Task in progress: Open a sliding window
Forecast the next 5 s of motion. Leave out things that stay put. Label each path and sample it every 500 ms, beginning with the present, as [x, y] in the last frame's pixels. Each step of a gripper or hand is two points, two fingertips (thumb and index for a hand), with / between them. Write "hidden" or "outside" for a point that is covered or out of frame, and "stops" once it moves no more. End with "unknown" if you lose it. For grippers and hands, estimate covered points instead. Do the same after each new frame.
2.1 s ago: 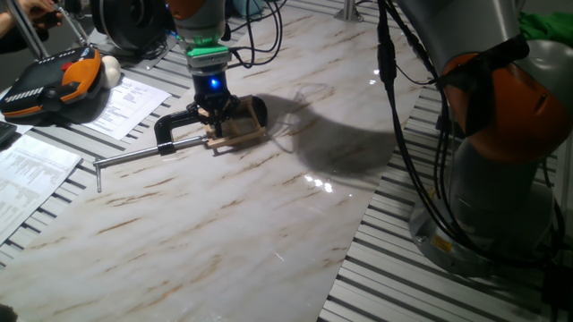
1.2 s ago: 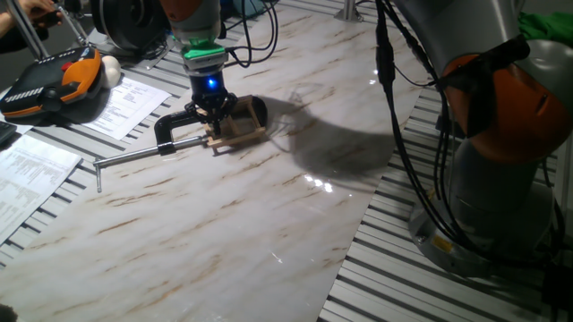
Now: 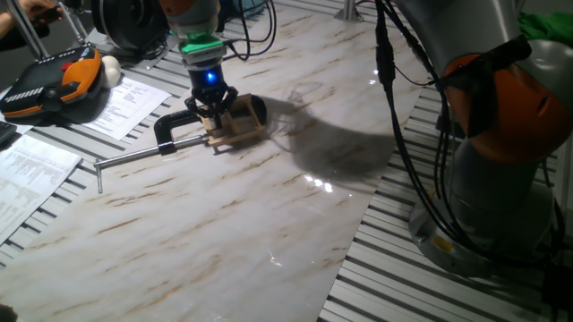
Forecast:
human hand on the right: [58, 11]/[61, 18] [64, 8]/[68, 13] [68, 6]/[73, 12] stops
gripper: [218, 124]/[218, 124] [230, 119]/[230, 119] [239, 120]/[239, 120] stops

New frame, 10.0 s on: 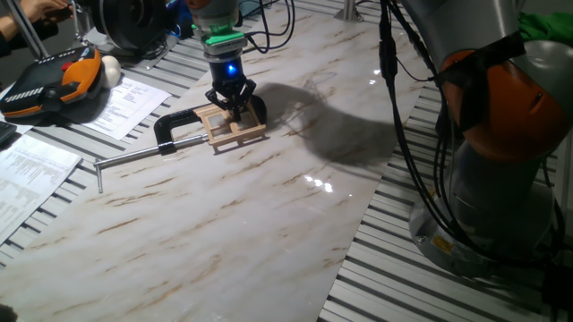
gripper: [235, 117]/[235, 117] [234, 116]/[234, 116] [232, 113]/[232, 113] [236, 117]/[236, 117] [240, 122]/[240, 122] stops

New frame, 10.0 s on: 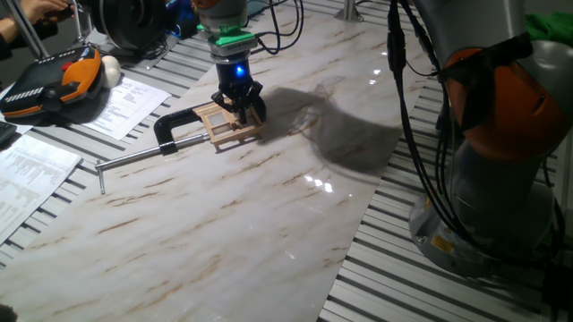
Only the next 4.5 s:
gripper: [241, 120]/[241, 120] [239, 114]/[239, 114] [237, 109]/[237, 109] [237, 105]/[237, 105] [237, 104]/[237, 104] [235, 101]/[235, 101] stops

